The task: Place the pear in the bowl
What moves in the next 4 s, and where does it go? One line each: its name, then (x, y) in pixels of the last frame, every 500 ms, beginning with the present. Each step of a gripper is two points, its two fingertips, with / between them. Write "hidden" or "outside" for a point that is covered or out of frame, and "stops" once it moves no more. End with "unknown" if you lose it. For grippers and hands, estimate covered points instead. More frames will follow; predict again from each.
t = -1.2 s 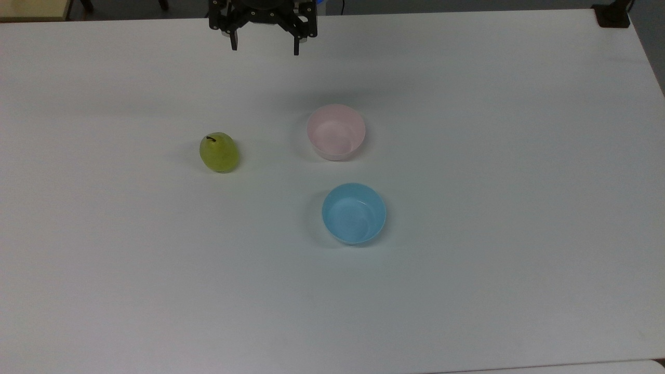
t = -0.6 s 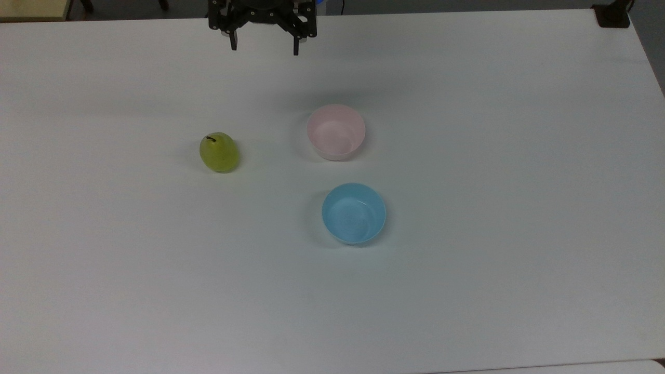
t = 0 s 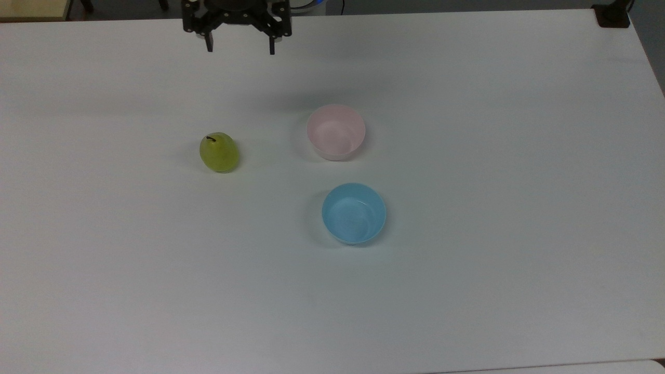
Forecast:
green pear: (219, 153) (219, 153) (219, 153) (218, 153) (213, 148) (219, 111) (278, 88) (329, 109) (336, 128)
gripper: (214, 50)/(269, 54) (172, 77)/(225, 77) (184, 131)/(231, 130) (193, 154)/(238, 152) (202, 157)/(232, 155) (189, 110)/(222, 109) (271, 88)/(305, 86) (324, 119)/(355, 117) (326, 137)/(355, 135)

